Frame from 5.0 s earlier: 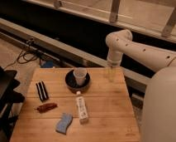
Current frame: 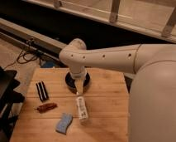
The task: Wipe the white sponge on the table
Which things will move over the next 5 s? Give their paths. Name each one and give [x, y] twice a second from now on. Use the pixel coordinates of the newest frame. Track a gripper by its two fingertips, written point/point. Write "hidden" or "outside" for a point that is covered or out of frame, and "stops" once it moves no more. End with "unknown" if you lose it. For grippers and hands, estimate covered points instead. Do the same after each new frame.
robot's right gripper: [80, 93]/[78, 75] [79, 95]/[77, 77] [75, 93]/[68, 76] [70, 96]/[60, 80] [67, 99]/[57, 83] [67, 100]/[57, 84] [65, 115]/[55, 97] [63, 130]/[53, 110] [63, 125]/[53, 106] [65, 131]/[52, 115] [68, 135]/[56, 120]

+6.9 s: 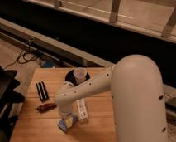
blue-gray sponge: [67, 123] [67, 121] [67, 115] [63, 108] [59, 116] [61, 115] [66, 112] [62, 111] [55, 114] [48, 117] [57, 121]
dark red snack wrapper: [46, 108] [46, 108] [46, 108] [46, 108] [43, 109] [42, 109] [42, 109] hidden hidden hidden hidden
robot's right gripper: [65, 123]/[64, 121] [65, 121]/[64, 119] [65, 118]/[64, 116] [61, 108]/[59, 106] [56, 115]/[55, 113] [60, 124]/[59, 122] [65, 115]/[64, 113] [64, 109]/[63, 107] [59, 111]/[58, 109] [45, 117]/[43, 115] [49, 122]/[47, 120]

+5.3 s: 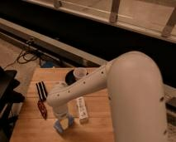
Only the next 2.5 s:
blue-gray sponge: [64, 124] [77, 119] [71, 111] [70, 116] [69, 121] [68, 125]
white labeled bottle: [82, 108] [86, 106] [87, 104] stops
robot's right gripper: [61, 124]/[60, 122] [74, 118]/[73, 116] [69, 111]/[68, 109] [58, 110]/[56, 109] [57, 124]/[56, 122] [66, 126]/[64, 123]

